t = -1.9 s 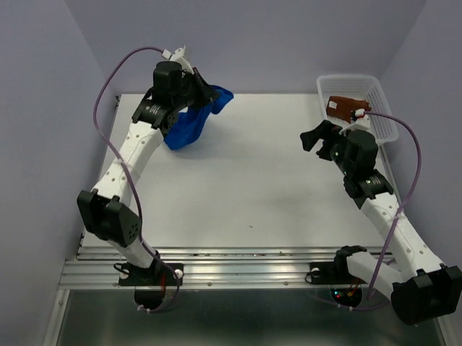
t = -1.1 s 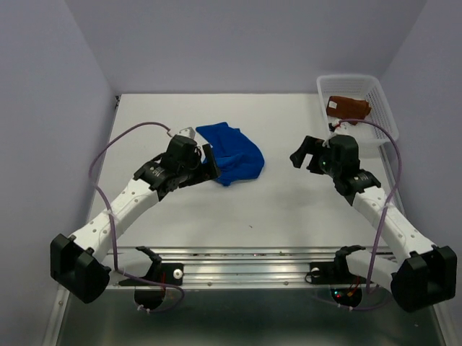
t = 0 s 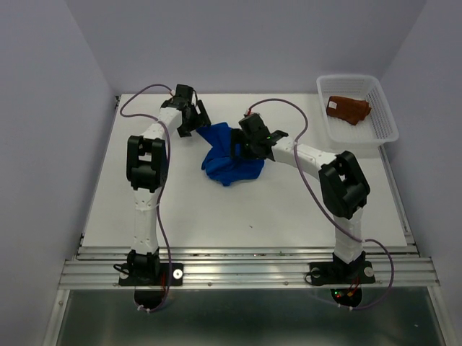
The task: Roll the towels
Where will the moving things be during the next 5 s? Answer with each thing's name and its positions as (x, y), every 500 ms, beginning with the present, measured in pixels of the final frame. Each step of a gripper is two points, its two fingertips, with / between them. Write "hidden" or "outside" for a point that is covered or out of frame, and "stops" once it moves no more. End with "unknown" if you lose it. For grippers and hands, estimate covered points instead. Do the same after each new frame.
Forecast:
blue towel: (232, 154) (232, 154) (232, 155) (228, 160) (226, 176) (228, 195) (228, 195) (228, 195) (228, 195) (225, 189) (253, 163)
robot's left gripper: (191, 135)/(208, 127) (203, 132)/(204, 132) (197, 132)/(197, 132) (136, 114)/(136, 114) (126, 131)/(126, 131) (166, 177)/(166, 177) (168, 171)/(168, 171) (168, 171)/(168, 171) (168, 172)/(168, 172) (164, 169)/(164, 169) (139, 145)/(139, 145)
robot's right gripper: (231, 155)/(252, 155) (232, 157)/(246, 158) (243, 152)/(243, 152) (307, 135)/(307, 135) (345, 136)/(345, 136) (309, 154)/(325, 157) (300, 184)/(317, 189) (294, 191)/(307, 194) (294, 193)/(297, 194) (305, 174)/(305, 174) (356, 122)/(357, 122)

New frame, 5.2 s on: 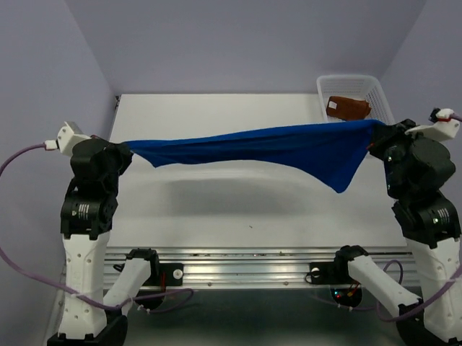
blue towel: (273, 148) (257, 162) (242, 176) (235, 164) (234, 165) (236, 169) stops
robot's left gripper: (124, 144)/(124, 144) (113, 157)/(113, 157) (154, 154)/(154, 154) (153, 135)/(153, 135) (151, 157)/(151, 157) (150, 173)/(150, 173) (152, 184)/(152, 184) (146, 195)/(157, 182) (143, 170)/(159, 153) (152, 179)/(167, 164) (147, 181)/(161, 164)
robot's right gripper: (380, 123)/(380, 123) (392, 153)/(392, 153) (331, 158)/(331, 159) (318, 130)/(318, 130) (324, 141)/(324, 141) (325, 155)/(326, 155) (326, 166)/(326, 166) (323, 170)/(337, 174) (303, 153)/(325, 157) (295, 167)/(315, 171) (300, 168)/(321, 173)

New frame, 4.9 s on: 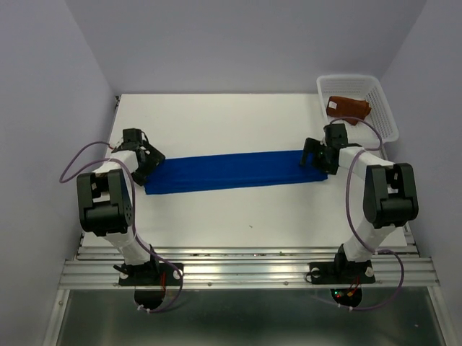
blue towel: (236, 172) (233, 173) (233, 173) (235, 173) (237, 171) (243, 167) (231, 167) (222, 169) (216, 170) (213, 172) (212, 172)
robot's left gripper: (147, 180)/(161, 164) (141, 176)/(156, 158) (135, 186)/(148, 169) (147, 178)/(147, 178) (153, 174)/(153, 174) (169, 173)/(169, 173) stops
robot's right gripper: (301, 165)/(322, 172) (306, 157)/(328, 163) (310, 166)/(332, 172) (310, 169)/(320, 171) (320, 166)/(320, 166) (312, 144)/(313, 144) (267, 138)/(267, 138) (229, 146)/(229, 146) (208, 150)/(208, 149) (198, 154)/(198, 153) (190, 160)/(191, 160)

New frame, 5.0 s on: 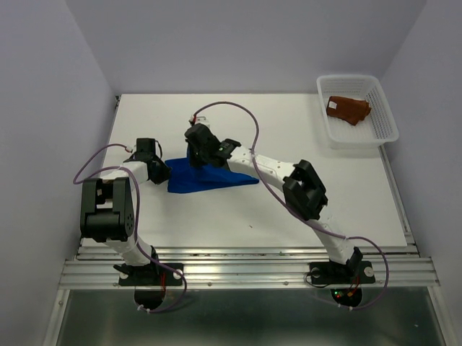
blue towel: (212, 172) (210, 172) (207, 173) (203, 175) (202, 176) (202, 176) (202, 177) (203, 176) (205, 176) (208, 176) (214, 184)
robot's left gripper: (169, 177)/(169, 177) (169, 177)/(169, 177) (165, 179)/(165, 179) (157, 181)/(159, 179) (143, 182)/(156, 168) (179, 170)/(196, 157) (170, 187)/(188, 175) (136, 199)/(151, 183) (167, 178)/(185, 164) (176, 177)/(194, 166) (203, 153)/(222, 149)
robot's right gripper: (190, 160)/(191, 160) (185, 165)/(185, 165) (179, 169)/(180, 168) (166, 176)/(180, 173) (175, 170)/(196, 164) (212, 154)/(232, 152) (213, 162)/(233, 160) (216, 162)/(236, 160) (218, 163)/(237, 160) (228, 182)/(247, 179) (206, 220)/(228, 214)

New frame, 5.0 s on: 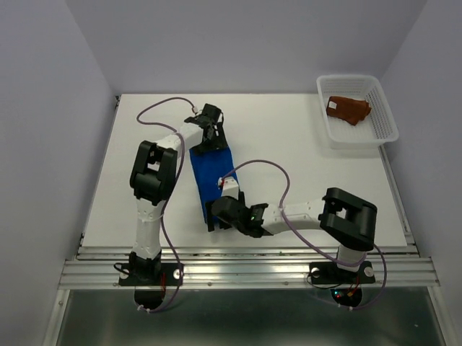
robot's left gripper: (202, 154)/(221, 150) (199, 145)/(219, 144) (180, 147)/(202, 139) (185, 225)/(205, 213) (198, 222)/(201, 221) (198, 224)/(198, 224) (190, 215)/(202, 206) (185, 214)/(201, 203) (187, 212)/(205, 202) (185, 209)/(202, 199) (185, 211)/(199, 202)
robot's right gripper: (207, 219)/(230, 213) (199, 223)/(221, 210) (222, 235)/(226, 207) (229, 234)/(226, 208) (226, 235)/(222, 212) (223, 222)/(222, 219) (217, 214)/(217, 214) (218, 201)/(218, 200) (220, 197)/(221, 195) (219, 199)/(222, 192) (234, 191)/(241, 175)

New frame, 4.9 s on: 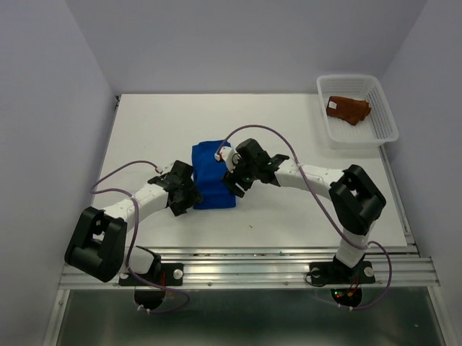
robot's left gripper: (185, 210)/(199, 202) (186, 211)/(200, 202) (186, 211)/(199, 202) (183, 209)/(200, 199) (180, 207)/(199, 195) (184, 208)/(202, 196) (189, 205)/(206, 195) (188, 199)/(205, 189) (192, 193)/(204, 186) (197, 189)/(204, 185) (195, 190)/(201, 186)
robot's right gripper: (229, 193)/(236, 179) (222, 204)/(227, 184) (219, 215)/(220, 198) (219, 201)/(219, 200) (211, 210)/(211, 209) (217, 203)/(218, 202) (217, 197)/(217, 197) (217, 196)/(218, 196) (218, 186)/(226, 183) (218, 201)/(223, 187) (220, 199)/(225, 185)

